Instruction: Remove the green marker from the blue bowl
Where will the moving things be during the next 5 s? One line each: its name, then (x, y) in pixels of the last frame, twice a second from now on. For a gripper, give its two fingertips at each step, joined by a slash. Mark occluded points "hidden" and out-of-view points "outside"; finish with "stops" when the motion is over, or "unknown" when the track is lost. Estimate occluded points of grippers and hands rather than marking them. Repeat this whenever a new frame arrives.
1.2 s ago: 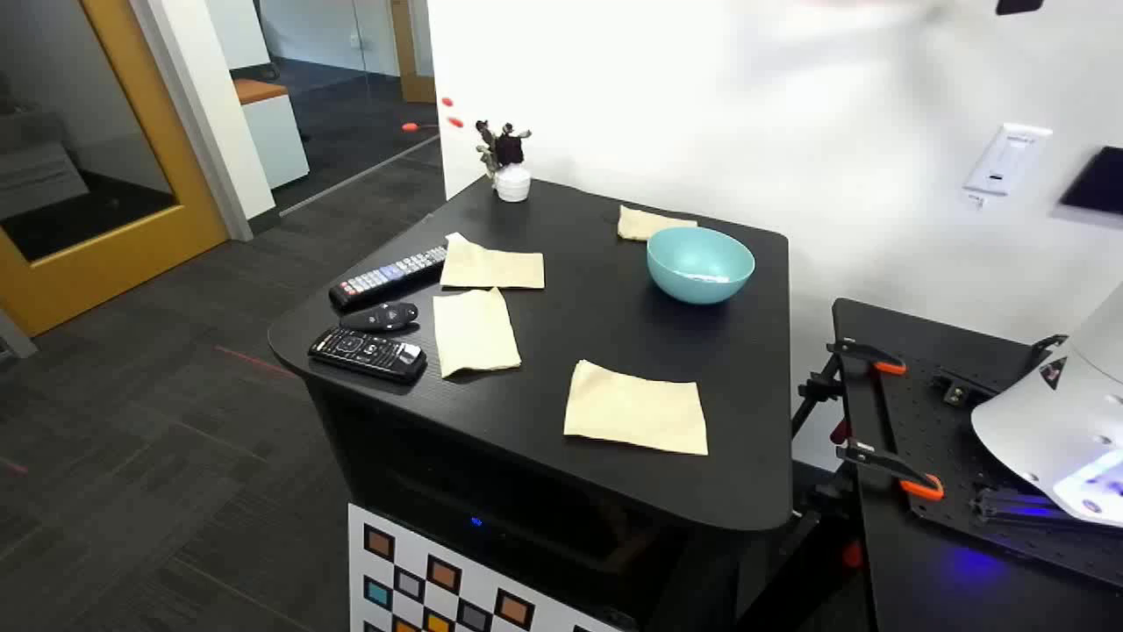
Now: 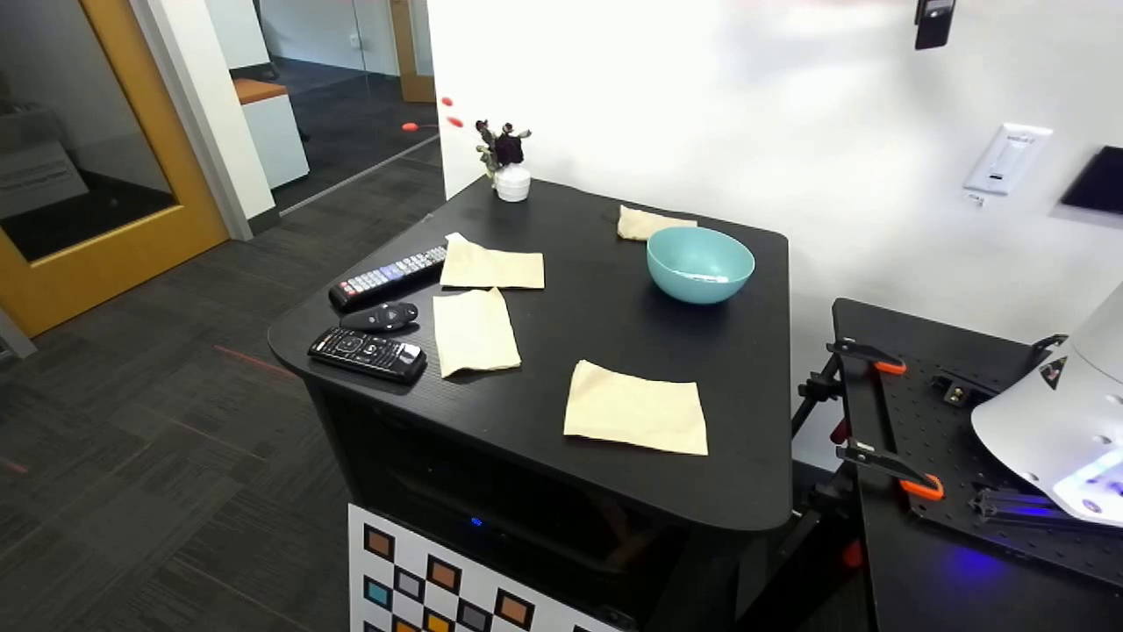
gripper: (923, 25)/(927, 46) (844, 75)/(855, 98) (817, 97)/(829, 121) (801, 106)/(810, 130) (747, 159)/(750, 185) (710, 204)/(710, 232) (701, 224)/(701, 253) (693, 231)/(693, 261) (683, 252)/(682, 282) (678, 274)/(678, 297) (672, 278)/(672, 285)

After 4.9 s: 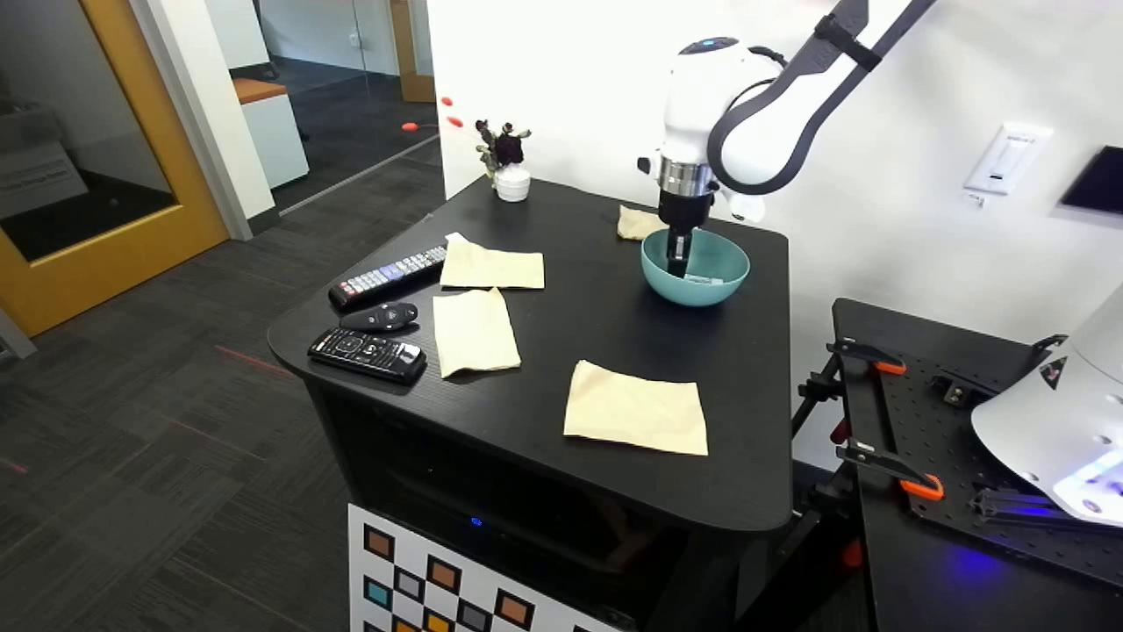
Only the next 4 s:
green marker: (691, 277) (695, 252) (701, 230) (710, 214) (708, 209) (660, 244) (600, 287) (563, 320) (554, 331)
gripper: (673, 278)/(673, 286) (671, 259)/(671, 265) (692, 226)/(692, 233) (710, 206)/(711, 212) (692, 206)/(694, 212) (640, 243)/(642, 250) (580, 285)/(580, 294) (548, 316)/(546, 325) (541, 316)/(535, 335)

